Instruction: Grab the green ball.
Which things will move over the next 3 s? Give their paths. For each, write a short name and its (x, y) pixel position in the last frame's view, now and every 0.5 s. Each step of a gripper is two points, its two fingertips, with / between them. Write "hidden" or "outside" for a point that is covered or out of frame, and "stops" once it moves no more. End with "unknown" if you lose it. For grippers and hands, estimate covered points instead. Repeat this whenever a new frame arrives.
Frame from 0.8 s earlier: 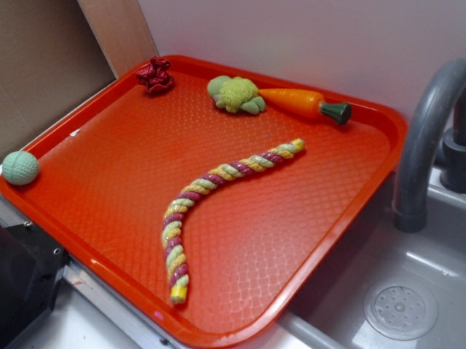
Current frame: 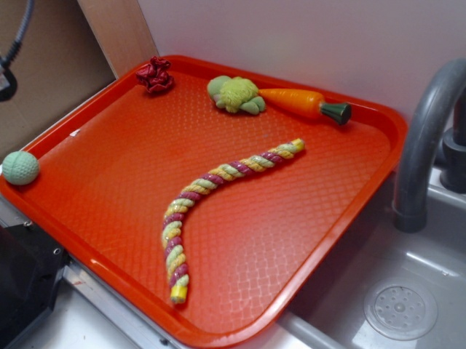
mint green ball: (20, 168) (22, 167) (23, 167) (27, 137) (34, 89) (41, 40) (45, 11)
robot's right gripper: outside/(12, 79) (19, 101)/(21, 130) (17, 146)/(17, 176) (13, 159)/(21, 184) (19, 145)/(25, 165) (37, 62)/(52, 72) (47, 10)/(69, 16)

